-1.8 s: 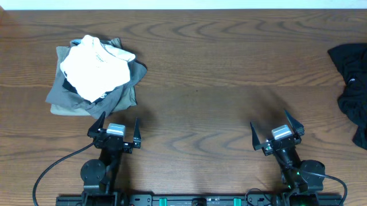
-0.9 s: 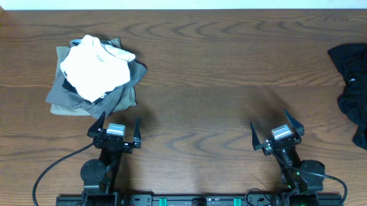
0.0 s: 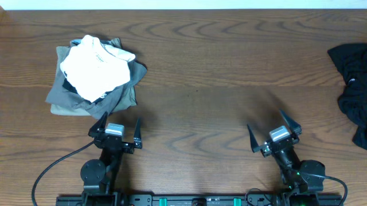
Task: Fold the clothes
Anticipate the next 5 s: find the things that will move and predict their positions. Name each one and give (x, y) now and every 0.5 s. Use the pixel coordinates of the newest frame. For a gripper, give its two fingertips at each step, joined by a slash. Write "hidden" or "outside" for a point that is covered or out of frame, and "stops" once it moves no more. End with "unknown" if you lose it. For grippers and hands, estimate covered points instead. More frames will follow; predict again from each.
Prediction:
black T-shirt: (357, 90) (357, 90) (357, 90) (357, 90) (357, 90) (357, 90) (357, 90) (357, 90) (348, 81) (312, 80) (276, 79)
robot's left gripper: (108, 113)/(139, 119) (118, 115)/(145, 120) (117, 107)/(145, 111) (117, 89)/(145, 87) (118, 85)/(146, 83) (119, 86)/(146, 84) (119, 85)/(146, 84) (119, 86)/(147, 85) (119, 87)/(147, 85) (118, 77)/(146, 77) (123, 79)/(150, 78)
robot's right gripper: (249, 125)/(279, 111) (236, 138)/(261, 115) (249, 120)/(276, 107) (248, 94)/(274, 90) (267, 67)/(293, 75) (330, 44)/(348, 59) (326, 48)/(343, 60) (332, 63)/(342, 70) (314, 61)/(314, 61) (214, 68)/(214, 68) (197, 72)/(212, 67)

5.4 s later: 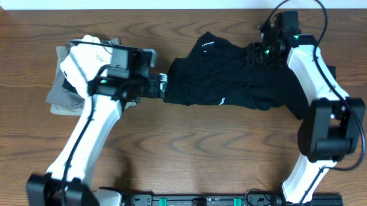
black T-shirt: (248, 78) (247, 80) (246, 82) (245, 84) (244, 85) (244, 85) (244, 85) (242, 86) (241, 86) (237, 87) (235, 87)
robot's left gripper: (148, 82)/(170, 85) (155, 87)/(177, 91) (153, 86)/(176, 90) (149, 81)/(173, 85) (175, 94)/(197, 105) (213, 127)/(226, 143) (224, 133)/(230, 144) (228, 142)/(229, 144) (201, 121)/(201, 122) (174, 106)/(175, 107) (174, 106)/(175, 106)
robot's right gripper: (244, 58)/(258, 60) (242, 74)/(243, 74) (236, 77)/(236, 77) (212, 112)/(215, 103) (275, 61)/(297, 65) (286, 63)/(309, 71) (286, 63)/(309, 72) (293, 64)/(315, 73) (297, 66)/(320, 76) (286, 94)/(303, 104) (274, 117)/(291, 128)

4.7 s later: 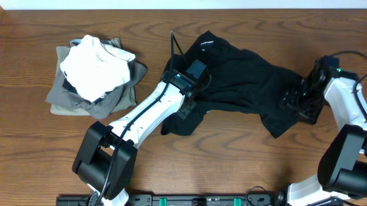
black T-shirt: (235, 87) (235, 87) (235, 86) (235, 86) (235, 86) (235, 86) (234, 86) (230, 82) stops
robot's left gripper: (174, 106)/(175, 106) (174, 106)/(175, 106) (173, 106)/(173, 106) (167, 101)/(168, 101) (167, 100)/(168, 101) (167, 100)/(168, 101) (167, 100)/(168, 101) (167, 100)/(168, 101) (168, 99)/(169, 99) (170, 96)/(171, 96) (170, 95)/(171, 96)
robot's right gripper: (279, 107)/(298, 119) (277, 120)/(284, 124) (311, 101)/(313, 102) (330, 80)/(332, 81) (309, 94)/(314, 98) (286, 124)/(293, 129) (288, 126)/(288, 126) (296, 96)/(296, 96) (300, 91)/(300, 91) (284, 80)/(284, 80) (294, 89)/(295, 90)

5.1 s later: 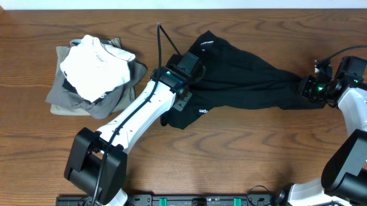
black T-shirt: (230, 81) (230, 81) (230, 81) (230, 81) (230, 81) (230, 81) (231, 82) (233, 84) (235, 85) stops
robot's right gripper: (293, 88)/(294, 89) (294, 95)/(298, 98) (291, 95)/(296, 99) (292, 76)/(293, 77) (288, 92)/(292, 97) (290, 89)/(295, 92) (298, 90)/(298, 90) (314, 111)/(318, 115) (299, 109)/(308, 117) (288, 117)/(296, 125) (287, 115)/(291, 120)

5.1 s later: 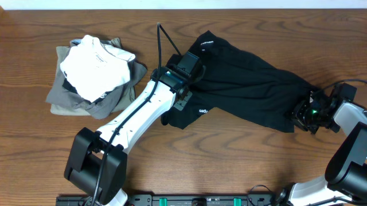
black T-shirt: (236, 86) (236, 86) (232, 82) (266, 72) (255, 88) (248, 101) (274, 94) (260, 112) (253, 93) (244, 81) (241, 83)
robot's left gripper: (171, 95)/(171, 95) (171, 95)/(171, 95) (170, 95)/(171, 95) (168, 72)/(169, 73) (149, 52)/(150, 53) (137, 38)/(138, 39) (185, 47)/(186, 47) (157, 40)/(158, 41) (177, 6)/(178, 6) (162, 6)/(184, 19) (140, 31)/(169, 45)
robot's right gripper: (286, 115)/(290, 119) (288, 118)/(288, 118) (302, 94)/(302, 94) outside outside outside outside outside outside (348, 33)/(359, 41) (343, 63)/(356, 71)

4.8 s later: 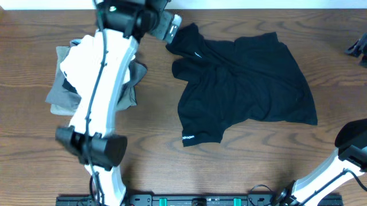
black T-shirt: (241, 83) (241, 83) (241, 83) (241, 83) (240, 83) (242, 85) (246, 88) (250, 90) (254, 99) stops
robot's left gripper: (144, 12)/(173, 27) (144, 61)/(171, 72) (139, 79)/(166, 87) (152, 104)/(176, 109) (170, 116)/(188, 123) (178, 110)/(193, 114) (178, 112)/(189, 112) (164, 121)/(164, 121) (149, 122)/(149, 122) (165, 109)/(185, 110) (195, 134)/(213, 133)
robot's right gripper: (347, 52)/(360, 62) (323, 89)/(334, 96) (308, 111)/(316, 117) (313, 117)/(313, 117) (331, 99)/(331, 99) (330, 100)/(330, 100) (329, 100)/(329, 100) (349, 112)/(349, 112) (354, 122)/(356, 124) (347, 112)/(354, 123) (340, 105)/(347, 116)

